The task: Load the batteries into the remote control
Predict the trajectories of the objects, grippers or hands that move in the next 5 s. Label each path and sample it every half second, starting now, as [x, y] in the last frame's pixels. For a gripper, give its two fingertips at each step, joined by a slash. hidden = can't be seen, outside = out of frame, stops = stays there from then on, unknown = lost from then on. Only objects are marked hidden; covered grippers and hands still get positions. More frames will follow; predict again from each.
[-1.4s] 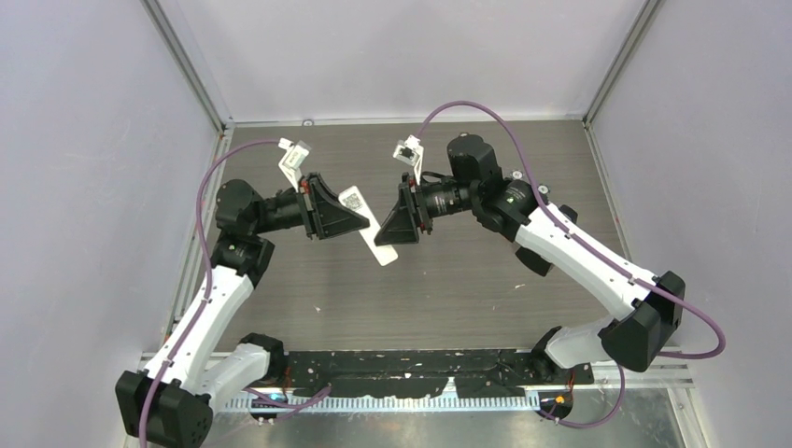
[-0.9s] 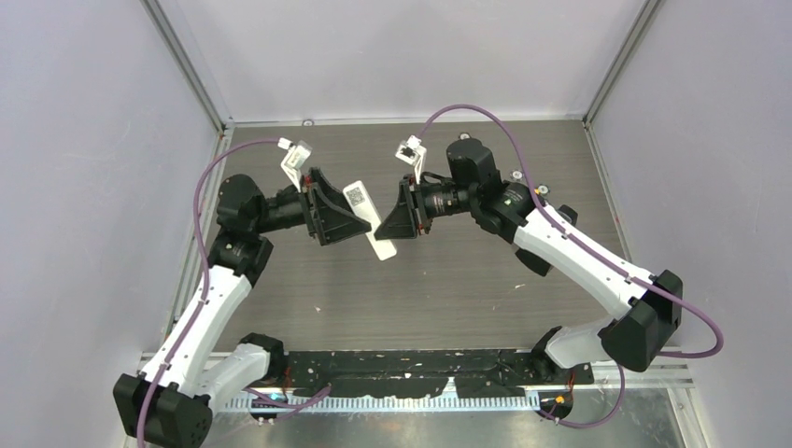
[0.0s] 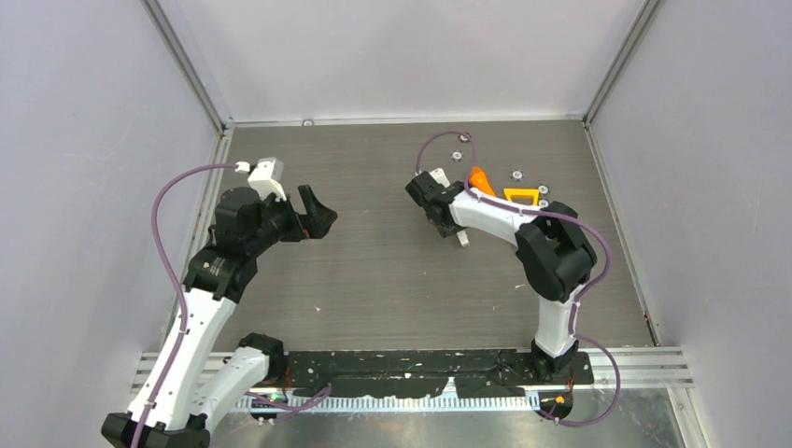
white remote control: [454, 220] [452, 222] [450, 223] [450, 223] [449, 223] [449, 220] [444, 219] [433, 220] stops
robot's left gripper: [301, 214]/[335, 213] [301, 220]/[335, 218] [299, 224]/[334, 222] [297, 227]/[333, 226] [295, 227]/[331, 226] [298, 227]/[334, 226] [297, 226]/[333, 223] [281, 228]/[318, 217] [276, 233]/[313, 224] [265, 230]/[304, 226] [247, 232]/[288, 228]
robot's right gripper: [456, 229]/[464, 225] [455, 228]/[462, 225] [428, 238]/[451, 230] [421, 234]/[441, 229] [440, 224]/[462, 221] [448, 229]/[456, 228] [444, 226]/[451, 223] [419, 238]/[439, 231] [412, 224]/[439, 218] [452, 204]/[491, 203] [590, 184]/[633, 203]

